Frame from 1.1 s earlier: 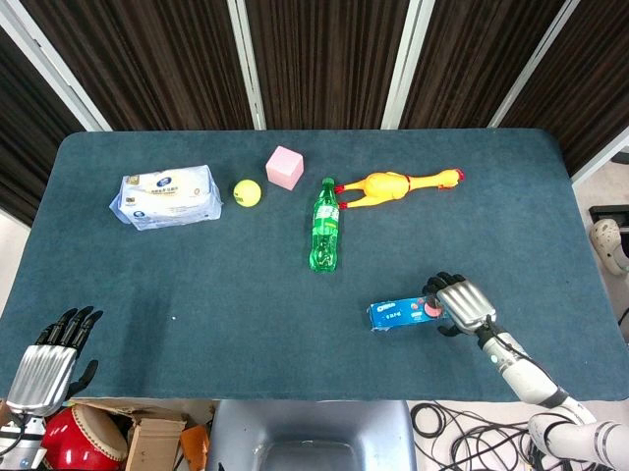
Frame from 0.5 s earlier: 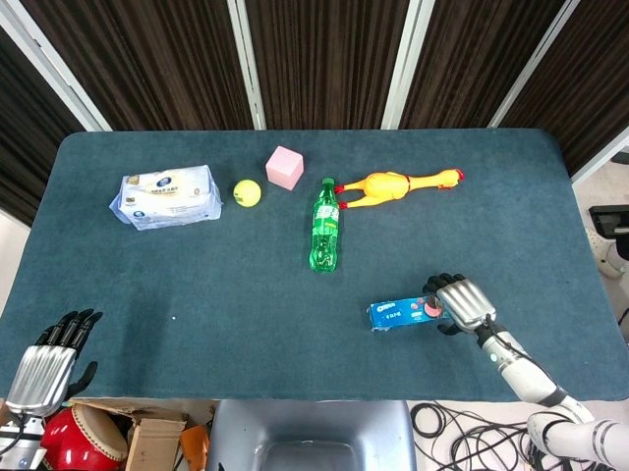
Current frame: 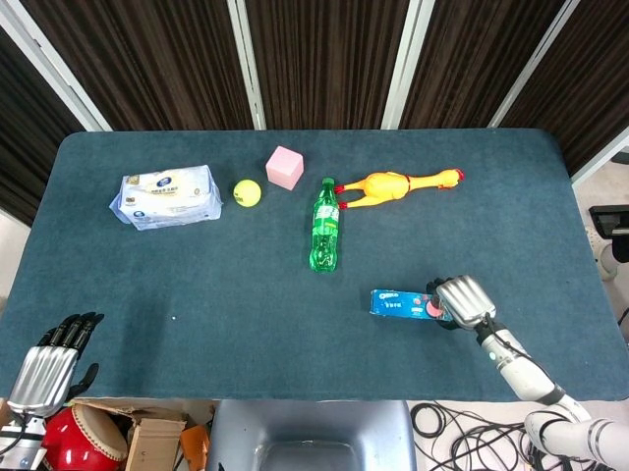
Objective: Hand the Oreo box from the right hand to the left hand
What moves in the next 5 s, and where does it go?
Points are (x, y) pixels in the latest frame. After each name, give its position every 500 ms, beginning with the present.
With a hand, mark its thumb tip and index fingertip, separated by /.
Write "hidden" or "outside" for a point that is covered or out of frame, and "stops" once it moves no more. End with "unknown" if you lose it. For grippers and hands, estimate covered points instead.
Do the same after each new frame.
blue Oreo box: (412, 305) (380, 306) (304, 314) (254, 328) (235, 332) (235, 331) (235, 330) (231, 333) (228, 328) (165, 295) (140, 302)
left robot hand: (96, 365)/(103, 315) (103, 366)/(111, 316) (142, 348)/(151, 295) (183, 349)/(199, 296) (221, 366)/(241, 309) (238, 353)/(250, 301) (235, 349)/(239, 301) (231, 348)/(229, 310) (222, 347)/(220, 306) (161, 313)/(152, 279) (136, 322)/(128, 292)
right robot hand: (438, 322)/(428, 289) (406, 322)/(394, 288) (329, 327)/(314, 293) (280, 339)/(264, 306) (259, 343)/(243, 307) (258, 341)/(243, 307) (260, 339)/(240, 301) (255, 336)/(223, 285) (263, 333)/(231, 266) (364, 338)/(333, 278) (439, 372)/(412, 317)

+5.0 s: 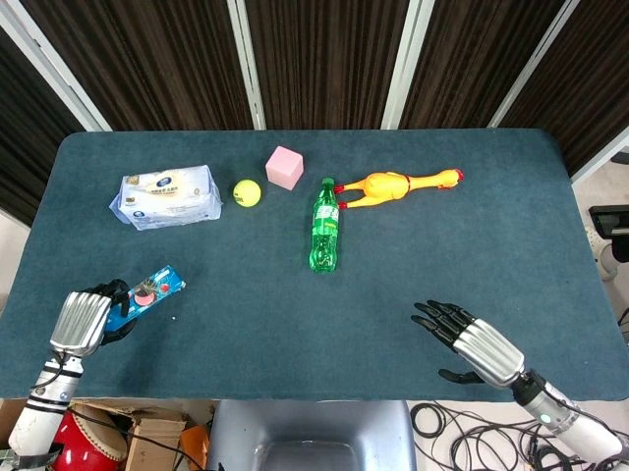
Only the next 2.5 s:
blue Oreo box: (140, 302) (137, 320) (135, 323) (131, 328) (129, 336) (126, 336)
left robot hand: (136, 322)/(128, 292) (133, 337)/(127, 311) (131, 340)/(122, 278) (127, 349)/(128, 288) (133, 356)/(133, 290) (107, 362)/(98, 300)
right robot hand: (439, 372)/(412, 317) (472, 365)/(450, 309) (470, 368)/(448, 311) (468, 366)/(446, 310) (468, 367)/(446, 310) (471, 364)/(455, 305)

